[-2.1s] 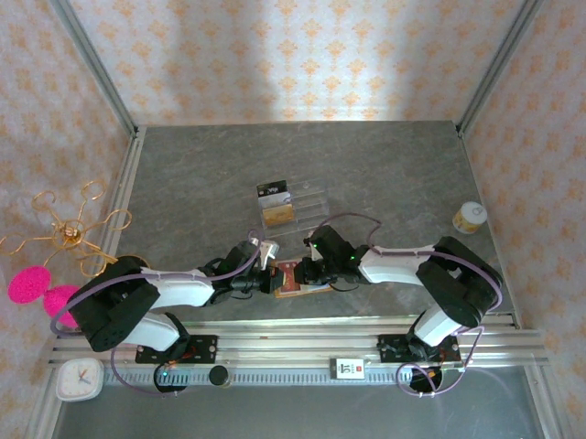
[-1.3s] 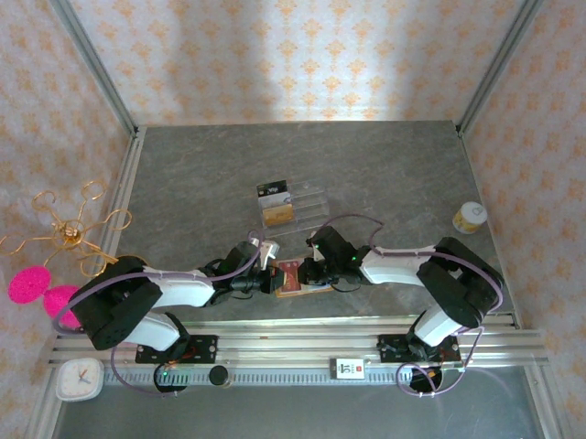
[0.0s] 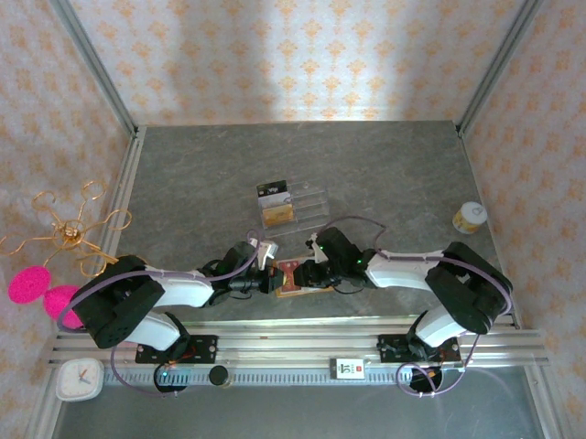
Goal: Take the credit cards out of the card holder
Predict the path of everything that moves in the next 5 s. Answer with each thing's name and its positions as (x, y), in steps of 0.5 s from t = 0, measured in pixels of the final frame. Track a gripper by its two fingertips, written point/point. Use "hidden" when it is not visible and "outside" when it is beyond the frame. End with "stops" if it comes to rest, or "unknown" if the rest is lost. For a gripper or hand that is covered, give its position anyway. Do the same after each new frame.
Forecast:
red VIP card: (289, 276) (289, 275) (293, 273) (296, 271) (298, 270) (301, 269) (307, 262) (310, 251) (306, 247) (300, 246) (295, 265)
robot's left gripper: (285, 277)/(285, 277) (284, 277)/(285, 277) (279, 278)/(281, 278) (290, 275)/(290, 275) (292, 272)/(292, 272) (293, 271)/(293, 271) (291, 269)/(291, 269) (292, 261)/(294, 261) (279, 247)/(283, 248) (275, 245)/(281, 246) (280, 249)/(287, 254)
robot's right gripper: (294, 280)/(301, 281) (295, 281)/(301, 281) (301, 273)/(309, 273) (301, 261)/(308, 260) (302, 267)/(310, 266) (308, 268)/(308, 268) (319, 262)/(319, 262) (315, 254)/(315, 254) (339, 215)/(339, 215) (307, 244)/(307, 244) (298, 269)/(298, 269)

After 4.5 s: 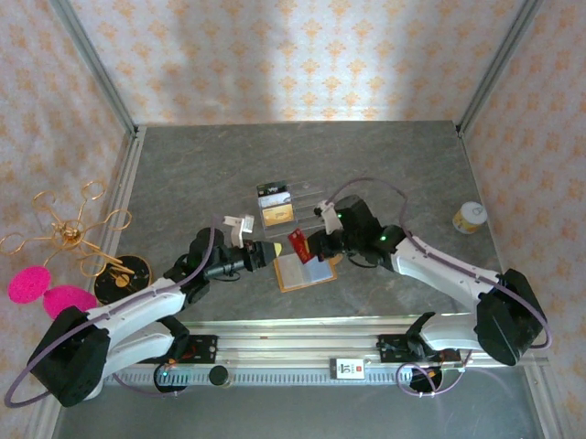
red VIP card: (300, 246) (295, 265) (290, 281) (288, 257) (303, 204) (314, 176) (314, 173) (313, 174) (310, 182) hidden hidden
robot's left gripper: (275, 246)/(280, 246) (280, 248)/(287, 253) (286, 266)/(287, 268) (287, 255)/(287, 255) (300, 186)/(300, 186) (318, 169)/(318, 169) (316, 168)/(316, 168) (315, 169)/(315, 169) (313, 169)/(316, 172) (306, 168)/(312, 174) (303, 170)/(312, 177)
robot's right gripper: (308, 243)/(308, 243) (298, 269)/(298, 269) (295, 272)/(295, 272) (305, 245)/(309, 242) (341, 225)/(344, 224) (343, 226)/(346, 226) (346, 224)/(349, 224) (347, 223)/(350, 224) (347, 223)/(351, 223) (345, 223)/(351, 224) (341, 224)/(354, 225)

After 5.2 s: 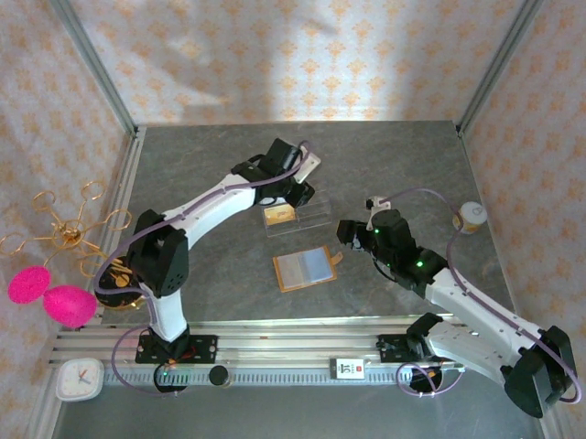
robot's left gripper: (300, 185)/(309, 192) (300, 186)/(308, 192) (307, 190)/(307, 190) (299, 185)/(299, 185) (303, 173)/(303, 174) (301, 180)/(301, 180) (300, 178)/(300, 179) (300, 180)/(300, 181) (298, 165)/(301, 170) (268, 148)/(277, 153) (249, 229)/(255, 229)
robot's right gripper: (341, 223)/(357, 225) (342, 223)/(358, 224) (343, 222)/(359, 224) (343, 222)/(359, 223) (344, 221)/(361, 223) (344, 222)/(360, 224) (344, 223)/(360, 225) (343, 223)/(360, 225) (342, 223)/(358, 224) (326, 211)/(333, 211) (291, 265)/(305, 260)

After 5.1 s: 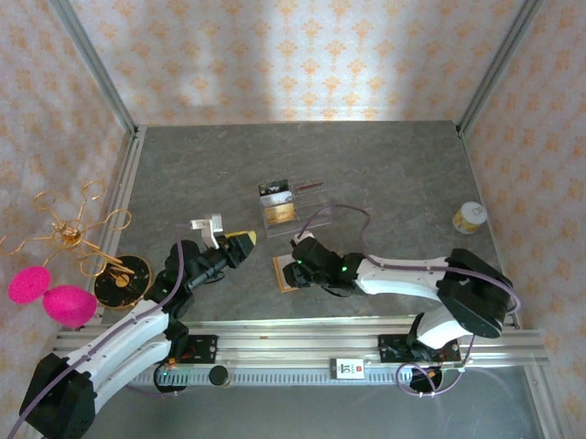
gold credit card: hidden hidden (281, 273) (282, 273) (284, 273) (284, 273) (286, 273) (287, 273) (289, 273) (291, 272) (297, 270)
robot's left gripper: (247, 233)/(254, 233) (246, 244)/(253, 243) (267, 263)/(268, 263) (294, 264)/(295, 264) (304, 259)/(306, 259) (276, 268)/(276, 268) (279, 266)/(280, 266) (279, 268)/(279, 268) (282, 273)/(282, 273) (280, 270)/(280, 270) (296, 259)/(296, 259)
robot's right gripper: (289, 271)/(303, 265) (285, 277)/(295, 272) (292, 270)/(292, 270) (298, 266)/(307, 265) (315, 252)/(324, 253) (304, 257)/(308, 257) (312, 271)/(316, 271) (293, 263)/(299, 263) (292, 267)/(298, 267) (300, 264)/(308, 264) (301, 260)/(309, 260)

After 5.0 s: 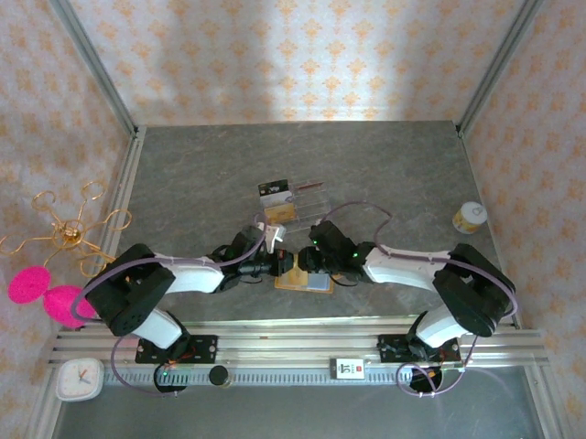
gold credit card: (297, 270) (298, 272) (304, 270) (310, 269) (319, 259) (298, 257) (291, 256) (285, 255) (277, 254) (274, 251) (275, 247)
robot's left gripper: (296, 259)/(296, 259) (291, 265)/(291, 265) (290, 267)/(291, 267) (291, 268)/(291, 268) (284, 257)/(286, 258) (275, 254)/(280, 255) (272, 243)/(276, 246) (269, 240)/(273, 244) (271, 245)/(271, 245) (264, 239)/(264, 239) (265, 232)/(265, 235)
robot's right gripper: (301, 260)/(309, 260) (303, 269)/(310, 269) (304, 270)/(304, 270) (319, 266)/(319, 266) (324, 255)/(324, 255) (303, 252)/(303, 252) (295, 253)/(295, 253) (290, 250)/(290, 250) (284, 250)/(284, 250) (278, 243)/(281, 240) (278, 241)/(278, 241)

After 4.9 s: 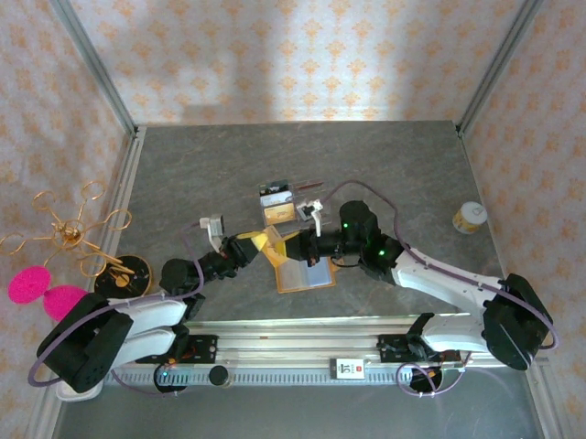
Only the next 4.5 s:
red VIP card: (309, 187) (309, 187) (309, 187) (294, 193) hidden hidden hidden hidden hidden hidden
gold credit card: (275, 247) hidden hidden (311, 220) (280, 210) (256, 198) (254, 199) (254, 209) stops
clear acrylic card stand: (295, 206) (295, 206) (295, 206) (278, 208) (271, 209) (271, 209) (271, 209) (271, 209) (272, 206) (272, 203)
robot's left gripper: (266, 235)/(266, 235) (252, 227)/(256, 231) (249, 233)/(253, 236) (247, 234)/(252, 237) (240, 232)/(247, 235) (237, 226)/(244, 229) (232, 218)/(243, 220) stops
robot's right gripper: (277, 246)/(277, 246) (337, 224)/(337, 224) (340, 219)/(340, 219) (316, 233)/(316, 233) (286, 221)/(286, 221) (262, 201)/(262, 201) (259, 203)/(259, 203) (257, 204)/(257, 204) (256, 211)/(256, 208) (250, 203)/(254, 193)

